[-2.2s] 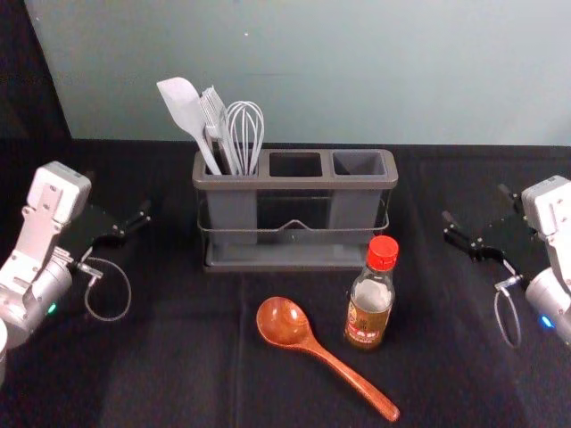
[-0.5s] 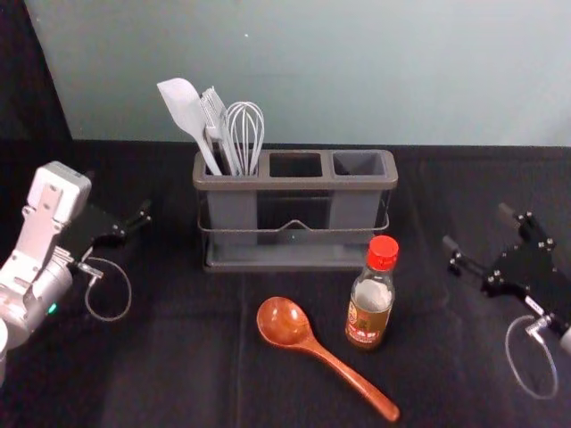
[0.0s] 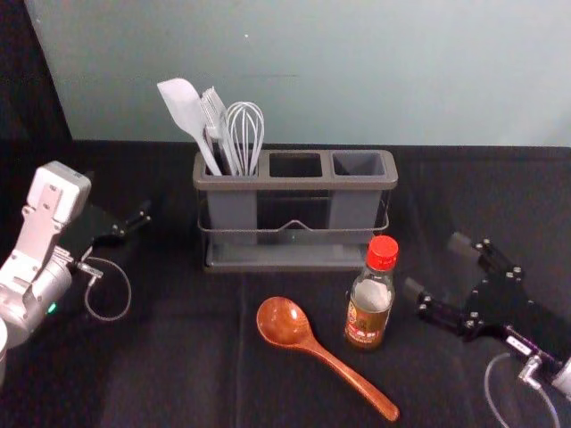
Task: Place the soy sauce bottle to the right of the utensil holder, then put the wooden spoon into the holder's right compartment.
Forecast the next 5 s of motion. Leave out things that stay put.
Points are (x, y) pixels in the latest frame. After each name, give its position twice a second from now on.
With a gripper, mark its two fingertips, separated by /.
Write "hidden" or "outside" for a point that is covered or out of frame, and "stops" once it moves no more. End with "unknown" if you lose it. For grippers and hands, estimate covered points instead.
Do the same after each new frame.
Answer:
soy sauce bottle with red cap: (371, 295) (371, 295) (371, 295) (371, 295) (396, 284) (412, 255) (429, 226) (426, 214) (419, 209) stops
robot's right gripper: (405, 288)/(449, 243) (365, 279)/(407, 234) (346, 268)/(387, 227) (351, 263)/(374, 238) (385, 245)/(402, 230) (428, 204)/(445, 192) (425, 183)/(441, 171) (416, 174)/(432, 161) (411, 168)/(426, 157) (407, 168)/(423, 157) (406, 167)/(441, 142)

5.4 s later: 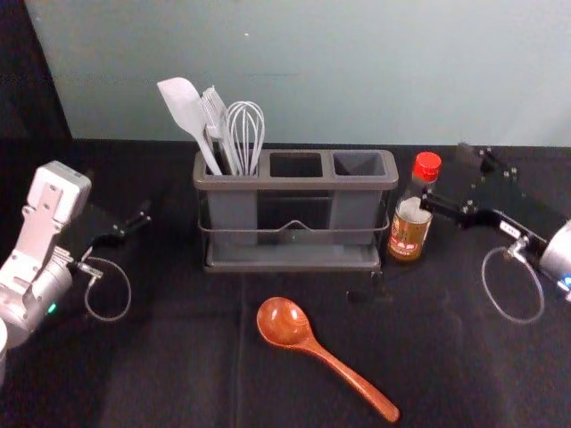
wooden spoon: (319, 351) (319, 351) (319, 351) (319, 351) (319, 351) (320, 351) (320, 350) (320, 350) (320, 350) (321, 350) (336, 312)
robot's right gripper: (413, 184)/(457, 151) (385, 265)/(425, 223) (351, 318)/(390, 275) (311, 347)/(345, 299) (275, 353)/(307, 305) (263, 340)/(295, 294) (260, 338)/(292, 293) (258, 343)/(290, 298) (258, 347)/(289, 302) (262, 344)/(288, 306) (265, 320)/(293, 281)

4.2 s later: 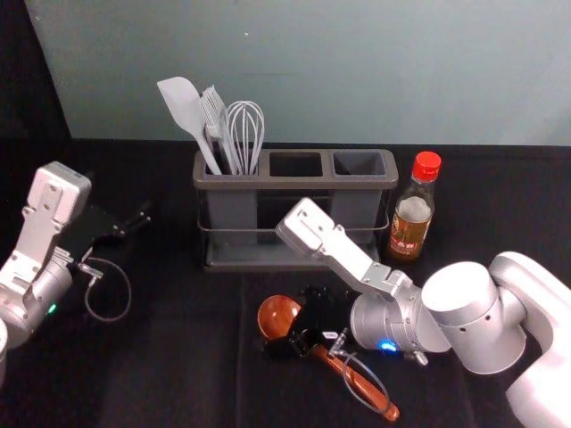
wooden spoon: (320, 350) (321, 350) (345, 286) (369, 223) (390, 161) (396, 105) (387, 77) (375, 80) (364, 84) (358, 94) (358, 117)
robot's right gripper: (259, 348)/(290, 302) (263, 342)/(289, 304) (272, 295)/(302, 257) (313, 200)/(350, 167) (345, 121)/(391, 94) (361, 60)/(414, 36) (347, 17)/outside (335, 4)/outside (326, 23)/(377, 6) (324, 53)/(373, 35) (328, 73)/(375, 56)

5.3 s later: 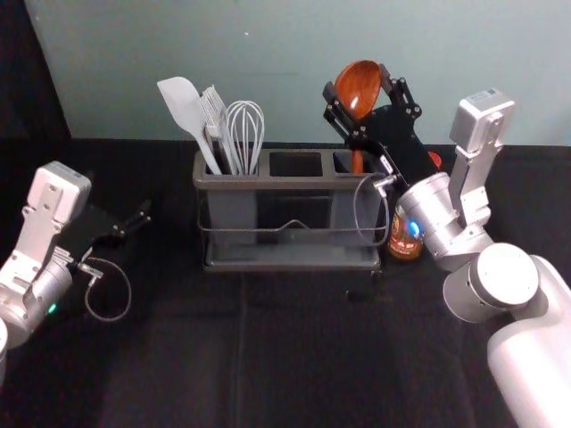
wooden spoon: (358, 133) (358, 146) (362, 155) (368, 160) (372, 163) stops
robot's right gripper: (328, 90)/(374, 73) (329, 106)/(375, 89) (326, 117)/(375, 98) (337, 115)/(392, 96) (380, 158)/(439, 136) (428, 199)/(495, 174) (483, 196)/(551, 180) (486, 211)/(550, 193) (461, 205)/(516, 182) (444, 200)/(499, 177) (445, 200)/(499, 177)

